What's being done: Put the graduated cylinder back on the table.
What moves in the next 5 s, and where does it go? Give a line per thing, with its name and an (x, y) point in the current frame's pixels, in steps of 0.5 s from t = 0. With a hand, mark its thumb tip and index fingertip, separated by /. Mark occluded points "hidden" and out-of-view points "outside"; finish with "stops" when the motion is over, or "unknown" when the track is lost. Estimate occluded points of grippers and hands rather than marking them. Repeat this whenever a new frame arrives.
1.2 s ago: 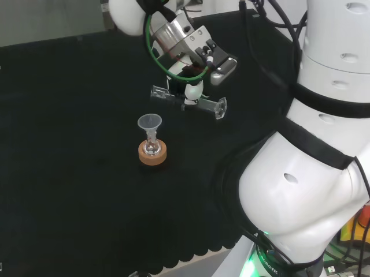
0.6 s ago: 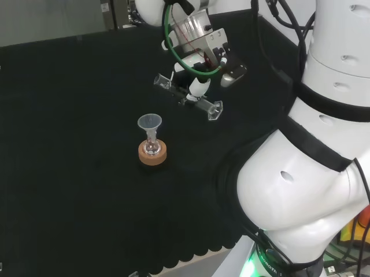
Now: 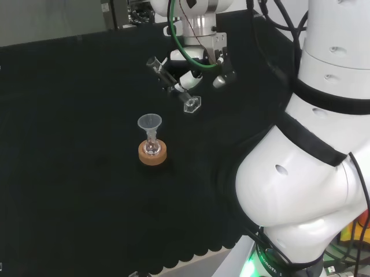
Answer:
clear glass graduated cylinder: (173, 84) (160, 80) (149, 80) (144, 80) (143, 80) (145, 80) (147, 80) stops
five-fingered robot hand: (169, 91)/(161, 77) (156, 87)/(148, 74) (146, 86)/(140, 74) (141, 85)/(136, 74) (139, 84)/(135, 73) (142, 85)/(137, 73) (144, 86)/(138, 74) (146, 86)/(139, 75) (149, 86)/(140, 75) (150, 81)/(140, 66) (156, 71)/(146, 50)

